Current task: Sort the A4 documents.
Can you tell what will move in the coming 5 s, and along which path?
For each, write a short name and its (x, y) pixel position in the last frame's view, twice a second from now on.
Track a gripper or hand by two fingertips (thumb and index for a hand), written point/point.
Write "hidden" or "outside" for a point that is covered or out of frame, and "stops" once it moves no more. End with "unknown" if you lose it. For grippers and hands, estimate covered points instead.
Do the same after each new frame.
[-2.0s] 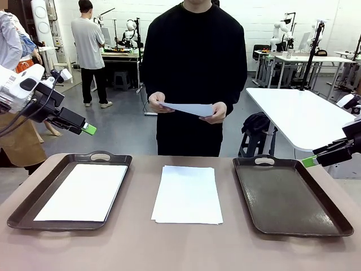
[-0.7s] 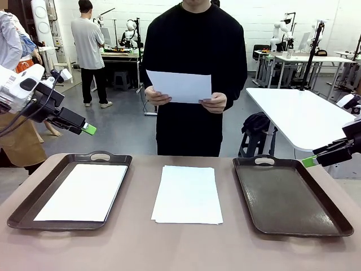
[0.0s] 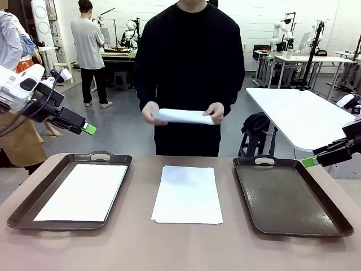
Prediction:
white A4 sheet: (184, 116) (169, 152) (170, 152) (172, 151) (174, 150) (174, 149) (173, 149) (175, 148) (176, 147) stops
hand on the left: (156, 115)/(160, 121) (142, 149)/(139, 150) (143, 148)/(141, 150) (146, 146)/(144, 147) (149, 143)/(146, 144) (150, 143)/(146, 143) (149, 142)/(146, 143) (150, 142)/(147, 142) stops
hand on the right: (205, 114)/(210, 117) (250, 142)/(269, 151) (255, 145)/(275, 153) (259, 147)/(279, 154) (262, 148)/(282, 156) (261, 147)/(281, 155) (260, 147)/(279, 154) (259, 146)/(279, 154) (258, 146)/(278, 154) stops
robot's right gripper: (314, 155)/(304, 163) (314, 155)/(304, 163) (314, 155)/(304, 163) (314, 155)/(304, 163) (314, 155)/(304, 164) (277, 175)/(270, 176) (240, 183)/(234, 172) (220, 170)/(213, 156) (204, 158)/(198, 142) (201, 155)/(196, 137) (197, 159)/(194, 141)

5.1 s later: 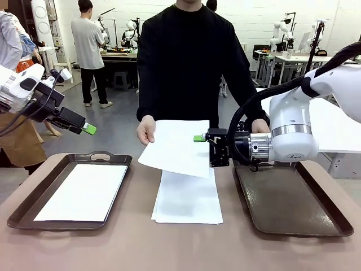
white A4 sheet: (179, 147) (178, 147) (177, 145) (175, 147) (175, 150) (176, 154) (180, 159) (190, 159) (200, 159) (239, 172) (249, 173)
hand on the left: (152, 141)/(149, 142) (152, 141)/(148, 142) (151, 139)/(148, 141) (150, 141)/(147, 143) (149, 143)/(147, 145) (150, 144)/(149, 148) (152, 147)/(151, 150) (155, 148)/(153, 151) stops
robot's right gripper: (196, 158)/(193, 141) (191, 154)/(190, 145) (190, 150)/(190, 149) (189, 150)/(189, 150) (189, 151)/(189, 151) (189, 151)/(189, 151) (189, 151)/(189, 151) (189, 151)/(189, 151) (213, 152)/(213, 152) (245, 165)/(245, 164) (260, 165)/(260, 165)

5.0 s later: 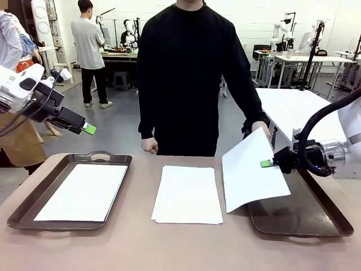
white A4 sheet: (249, 173) (257, 183) (266, 182) (271, 183) (275, 188) (278, 190) stops
hand on the right: (257, 146)/(276, 154) (258, 146)/(277, 154) (258, 146)/(278, 153) (258, 146)/(278, 153) (259, 146)/(278, 154) (259, 147)/(279, 155) (259, 148)/(279, 155) (259, 148)/(278, 155) (258, 148)/(276, 156) (243, 146)/(256, 153) (229, 144)/(235, 149)
robot's right gripper: (260, 165)/(260, 165) (269, 178)/(269, 178) (280, 182)/(280, 182) (285, 184)/(285, 184) (290, 188)/(289, 188) (294, 189)/(294, 189) (297, 191)/(291, 187) (309, 187)/(294, 180) (317, 186)/(297, 179) stops

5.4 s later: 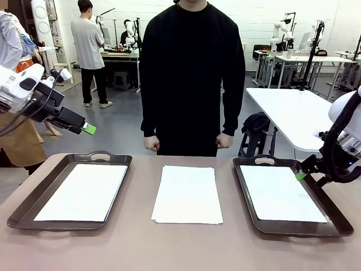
white A4 sheet: (187, 194) (187, 194) (187, 194) (187, 194) (187, 194) (187, 194) (187, 194) (187, 193) (183, 190) (184, 155) (183, 135)
hand on the left: (159, 148)/(155, 151) (160, 150)/(156, 152) (160, 149)/(157, 152) (161, 151)/(157, 156) (162, 153)/(157, 160) (163, 155)/(157, 164) (164, 160)/(161, 166) (167, 162)/(163, 166) (162, 162)/(159, 163) (159, 141)/(155, 142) (160, 127)/(157, 129)
hand on the right: (217, 142)/(219, 147) (215, 146)/(217, 151) (217, 147)/(219, 151) (216, 149)/(219, 156) (214, 152)/(218, 161) (213, 154)/(218, 166) (208, 155)/(216, 169) (205, 153)/(214, 169) (204, 152)/(212, 168) (201, 139)/(209, 149) (201, 131)/(207, 134)
robot's right gripper: (317, 186)/(298, 179) (322, 181)/(303, 175) (319, 142)/(312, 140) (300, 127)/(305, 133) (292, 131)/(296, 138) (296, 136)/(296, 137) stops

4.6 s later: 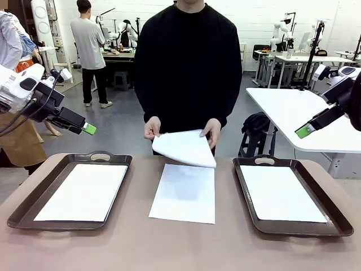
white A4 sheet: (184, 147) (183, 132) (186, 126) (189, 123) (188, 123) (186, 125) (186, 128) (187, 128) (190, 127) stops
hand on the left: (158, 135)/(155, 137) (160, 125)/(157, 127) (165, 121)/(162, 123) (169, 119)/(165, 121) (159, 122)/(160, 125) (135, 130)/(139, 137) (113, 141)/(106, 152) (108, 144)/(96, 157) (114, 142)/(102, 154) stops
hand on the right: (201, 135)/(208, 144) (201, 129)/(207, 132) (205, 124)/(210, 128) (209, 123)/(212, 127) (208, 124)/(212, 127) (206, 125)/(212, 128) (205, 126)/(212, 128) (207, 126)/(215, 128) (212, 126)/(219, 127) stops
robot's left gripper: (94, 132)/(82, 131) (94, 132)/(82, 131) (94, 132)/(82, 131) (94, 132)/(82, 131) (94, 132)/(82, 131) (94, 132)/(82, 131) (94, 132)/(82, 131) (94, 132)/(82, 131) (95, 131)/(83, 131) (111, 118)/(102, 124) (135, 120)/(127, 129)

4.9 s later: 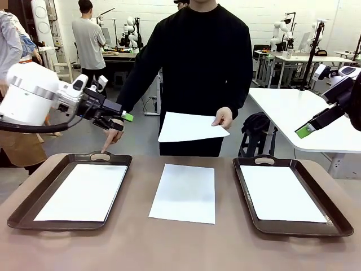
white A4 sheet: (191, 127) (190, 127) (190, 127) (188, 127) (187, 126) (187, 126) (187, 127) (188, 129) (185, 137) (181, 141) (178, 141)
hand on the right: (213, 125)/(220, 126) (212, 125)/(219, 126) (212, 125)/(219, 126) (211, 125)/(218, 126) (209, 124)/(217, 125) (209, 124)/(217, 125) (209, 123)/(217, 125) (209, 123)/(217, 125) (212, 126)/(214, 129) (214, 139)/(216, 142) (218, 151)/(220, 154)
robot's left gripper: (131, 120)/(123, 129) (149, 114)/(143, 127) (162, 116)/(159, 132) (170, 117)/(168, 135) (174, 120)/(171, 136) (174, 124)/(173, 130) (174, 127)/(173, 127) stops

